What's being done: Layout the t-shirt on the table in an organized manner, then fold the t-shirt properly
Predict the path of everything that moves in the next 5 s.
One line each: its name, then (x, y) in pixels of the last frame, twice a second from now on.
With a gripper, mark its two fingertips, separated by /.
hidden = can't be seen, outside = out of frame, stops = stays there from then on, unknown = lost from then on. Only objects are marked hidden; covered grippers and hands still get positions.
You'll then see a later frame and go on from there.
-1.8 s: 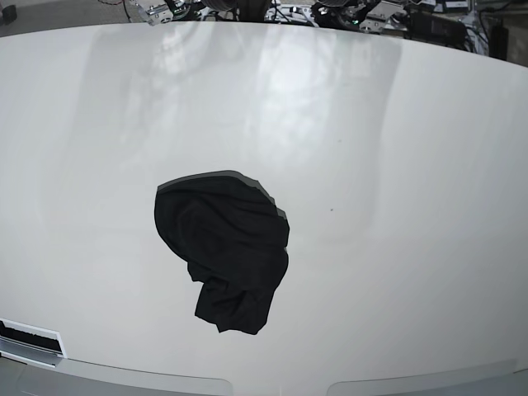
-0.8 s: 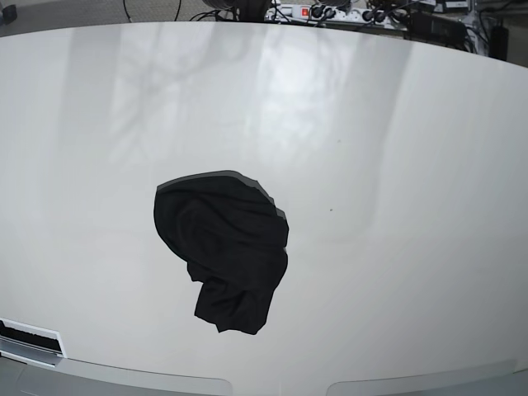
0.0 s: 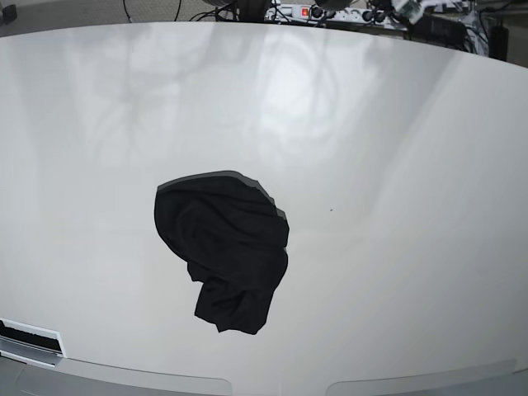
black t-shirt: (227, 244) (227, 244) (227, 244) (228, 245) (236, 251) (257, 232) (267, 218) (269, 214) stops
robot's left gripper: outside (436, 112)/(435, 111) (427, 191)/(427, 191) (397, 217)/(397, 217) (397, 215)/(397, 215) (397, 215)/(396, 214) (398, 214)/(398, 214) (407, 219)/(407, 218) (407, 214)/(407, 214) stops
robot's right gripper: outside (111, 57)/(110, 58) (171, 192)/(169, 193) (192, 208)/(166, 224) (213, 257)/(211, 258) (322, 226)/(320, 228) (356, 198)/(331, 238) (304, 280)/(268, 298) (273, 275)/(239, 284) (285, 282)/(260, 287) (279, 263)/(249, 264)

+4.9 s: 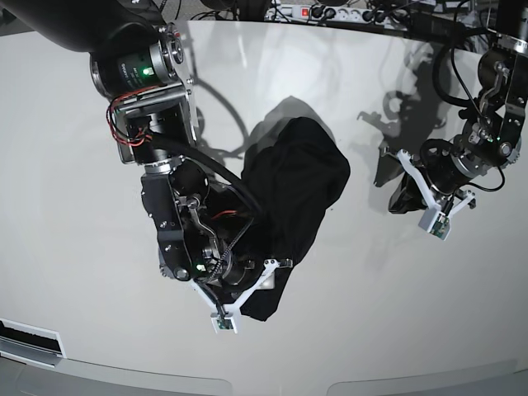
black t-shirt: (269, 214) (272, 212) (275, 232) (232, 229) (212, 227) (210, 229) (200, 234) (188, 239) (160, 233) (154, 232) (152, 240)
robot's left gripper: (407, 213)/(407, 212) (407, 212)/(407, 212) (406, 212)/(406, 212) (388, 204)/(387, 204) (340, 197)/(317, 174) (283, 177)/(261, 156) (262, 197)/(262, 197) (278, 238)/(278, 238) (387, 335)/(387, 334) (297, 213)/(280, 192) (207, 210)/(189, 190)
robot's right gripper: (274, 278)/(244, 281) (287, 281)/(285, 281) (287, 358)/(284, 359) (145, 344)/(143, 344) (146, 302)/(143, 303) (139, 301)/(136, 301) (144, 295)/(142, 296) (98, 304)/(96, 304) (61, 305)/(59, 305) (88, 298)/(85, 298) (88, 294)/(86, 294)

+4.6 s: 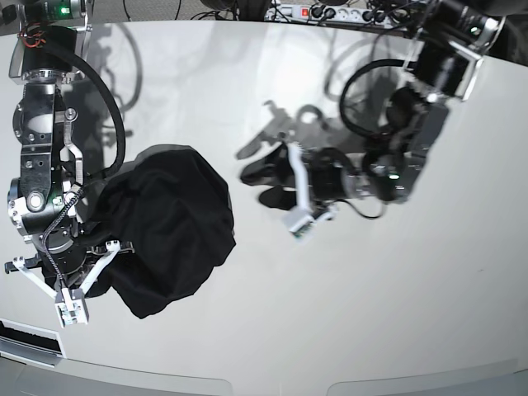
black t-shirt: (154, 233) (151, 243) (158, 259) (211, 285) (241, 336) (233, 280) (225, 256) (220, 250) (218, 242) (221, 243) (225, 245)
robot's left gripper: (270, 202)/(253, 182) (201, 234)/(185, 221) (207, 278)/(205, 276) (299, 357)/(297, 356) outside (299, 287)/(298, 286) (333, 252)/(332, 251) (344, 246)/(326, 223) (353, 225)/(335, 202) (349, 220)/(332, 198) (360, 237)/(341, 215)
robot's right gripper: (88, 297)/(85, 298) (89, 293)/(87, 294) (96, 292)/(93, 292) (89, 296)/(87, 296) (79, 317)/(77, 317) (112, 273)/(110, 274) (64, 254)/(62, 255) (97, 187)/(78, 195) (127, 240)/(97, 250) (119, 249)/(109, 250) (96, 297)/(94, 298)

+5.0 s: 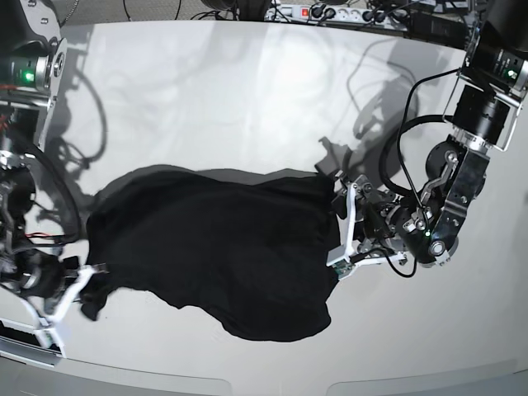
black t-shirt: (225, 246) (216, 233) (205, 226) (193, 223) (184, 215) (176, 207) (158, 205) (159, 204) (167, 204) (200, 205) (233, 217)
robot's left gripper: (360, 236)/(341, 213) (360, 240)/(341, 218) (360, 239)/(341, 217) (381, 282)/(356, 267) (347, 237)/(320, 230) (291, 225)/(289, 225) (227, 258)/(227, 258) (226, 259)/(225, 258) (243, 234)/(242, 233) (325, 255)/(324, 254) (376, 355)/(375, 354)
robot's right gripper: (101, 296)/(99, 296) (58, 229)/(57, 230) (41, 183)/(40, 183) (31, 207)/(29, 207) (33, 208)/(26, 207) (36, 212)/(29, 211) (78, 223)/(71, 224) (104, 215)/(97, 217) (89, 217)/(82, 219) stops

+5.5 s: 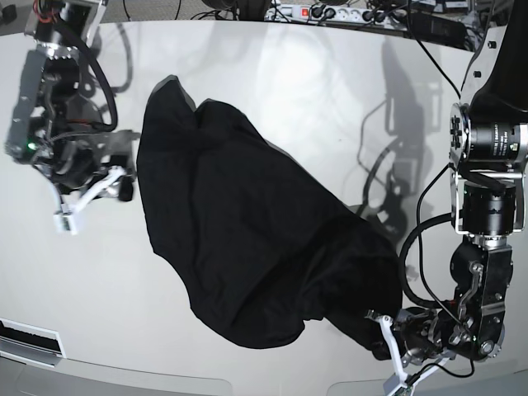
black t-shirt: (252, 232) (254, 229) (262, 229) (249, 233) (236, 238) (223, 243) (226, 237) (215, 241) (209, 236) (205, 233) (205, 232)
robot's left gripper: (390, 344)/(387, 343) (399, 305)/(397, 304) (401, 301)/(399, 300) (421, 316)/(419, 315) (422, 328)/(420, 327) (426, 339)/(425, 339) (420, 350)/(419, 349) (309, 381)/(297, 374) (325, 385)/(307, 373) (389, 313)/(371, 304) (389, 269)/(370, 266)
robot's right gripper: (134, 202)/(108, 202) (156, 209)/(134, 205) (183, 202)/(181, 202) (100, 250)/(97, 250) (46, 248)/(43, 248) (46, 263)/(43, 263) (54, 238)/(51, 239) (54, 238)/(51, 238) (54, 234)/(51, 234) (53, 235)/(51, 236) (53, 231)/(51, 231)

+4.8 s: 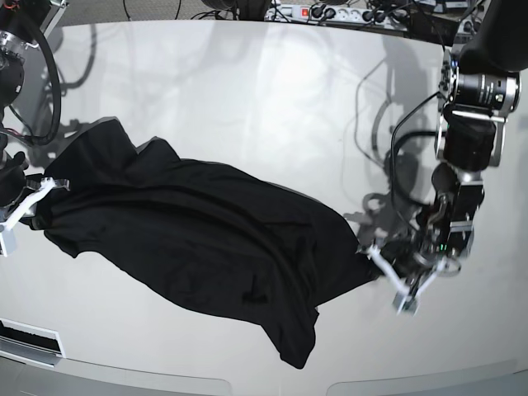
black t-shirt: (205, 232) (205, 232) (205, 232) (205, 232) (208, 230) (221, 223) (226, 219) stops
robot's left gripper: (399, 282)/(380, 277) (381, 283)/(362, 281) (363, 287)/(362, 287) (350, 259)/(349, 259) (370, 238)/(369, 238) (410, 189)/(410, 189) (438, 224)/(438, 224) (472, 234)/(471, 234) (479, 194)/(479, 194) (482, 190)/(471, 195) (447, 198)/(424, 209)

